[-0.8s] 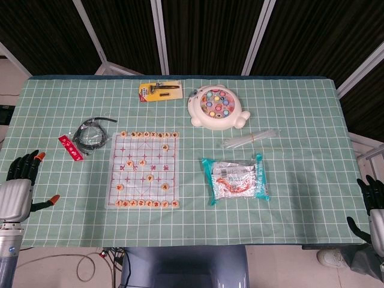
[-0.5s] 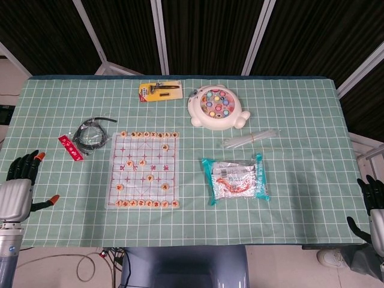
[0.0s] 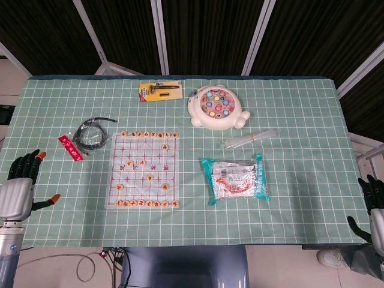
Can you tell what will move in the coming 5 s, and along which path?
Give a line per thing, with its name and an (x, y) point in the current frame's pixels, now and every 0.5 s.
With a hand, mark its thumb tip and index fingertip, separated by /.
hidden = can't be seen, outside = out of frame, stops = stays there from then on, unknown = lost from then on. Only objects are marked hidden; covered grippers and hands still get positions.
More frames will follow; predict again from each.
left robot hand: (59, 195)/(45, 153) (59, 195)/(44, 153) (57, 186)/(43, 144) (71, 169)/(65, 133) (88, 153)/(87, 124) (99, 141)/(97, 118) (109, 136)/(108, 119) (116, 137)/(116, 123) (120, 139)/(120, 125) (123, 139)/(123, 127) (125, 139)/(125, 128)
right robot hand: (349, 217)/(359, 179) (349, 218)/(359, 180) (349, 218)/(360, 179) (350, 217)/(361, 178) (350, 217)/(361, 178) (351, 216)/(363, 178) (352, 215)/(364, 177) (353, 215)/(367, 177) stops

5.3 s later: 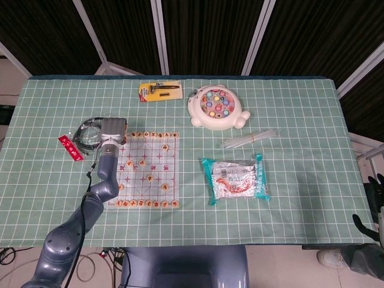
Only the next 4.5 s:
round wooden Chinese chess piece: (124, 134) hidden hidden hidden (131, 131) (133, 132) stops
left robot hand: (125, 139)/(125, 128) (125, 139)/(125, 129) (124, 137)/(125, 129) (128, 135)/(128, 126) (132, 134)/(132, 126) (134, 136)/(135, 127) (135, 137)/(136, 128) (134, 139)/(135, 126) (135, 136)/(136, 115) (125, 144)/(122, 106)

